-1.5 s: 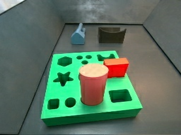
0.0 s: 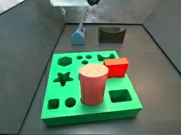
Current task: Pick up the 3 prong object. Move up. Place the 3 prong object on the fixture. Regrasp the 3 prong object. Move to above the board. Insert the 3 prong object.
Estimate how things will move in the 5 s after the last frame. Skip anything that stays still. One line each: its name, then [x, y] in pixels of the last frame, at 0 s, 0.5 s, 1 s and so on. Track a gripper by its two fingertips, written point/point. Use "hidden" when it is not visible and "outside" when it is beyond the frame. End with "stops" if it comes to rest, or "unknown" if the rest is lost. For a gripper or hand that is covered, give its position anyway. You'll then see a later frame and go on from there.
blue 3 prong object: [79, 35] [79, 35] [79, 35] [79, 35] [79, 35] [79, 35] [78, 35] [78, 35] [77, 35] [77, 29] [77, 22]
gripper: [85, 20]/[69, 20] [83, 23]/[67, 23] [83, 28]/[68, 27] [83, 28]/[68, 28] [88, 32]/[73, 32] [87, 36]/[73, 35] [84, 37]/[75, 37] [83, 37]/[76, 37] [83, 37]/[77, 37] [83, 32]/[77, 32] [84, 26]/[76, 26]

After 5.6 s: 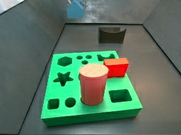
blue 3 prong object: [76, 9] [79, 4] [85, 1] [96, 1] [106, 1] [113, 1] [115, 1] [114, 4] [115, 12] [115, 22] [115, 25]
gripper: [83, 13]/[75, 13] [83, 2]/[75, 2] [91, 2]/[83, 2] [101, 2]/[92, 3] [110, 3]/[101, 4] [116, 3]/[107, 4] [120, 4]/[111, 4] [120, 4]/[111, 4] [118, 19]/[110, 19] [117, 32]/[109, 31] [117, 32]/[109, 32]

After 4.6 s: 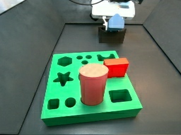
gripper: [117, 32]/[109, 32] [120, 32]/[106, 32] [124, 23]/[107, 23] [127, 10]/[108, 10] outside outside outside outside outside outside outside

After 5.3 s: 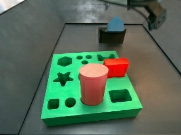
blue 3 prong object: [115, 26] [115, 26] [114, 24] [114, 11] [110, 3] [105, 0] [91, 1] [85, 2] [84, 3] [95, 5] [95, 9]
gripper: [127, 10]/[107, 9] [124, 24]/[106, 24] [118, 28]/[110, 28] [118, 15]/[110, 14] outside outside outside outside outside outside outside

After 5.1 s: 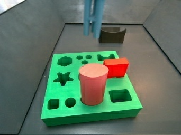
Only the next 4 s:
blue 3 prong object: [94, 10] [82, 16] [82, 23] [80, 28] [80, 31] [81, 33] [82, 34] [82, 34] [81, 41]
gripper: outside [90, 10]/[79, 7] [89, 19]/[79, 15] [85, 26]/[76, 22] [85, 28]/[77, 24] [86, 32]/[78, 28] [86, 32]/[79, 27] [86, 31]/[79, 27] [85, 37]/[78, 33]

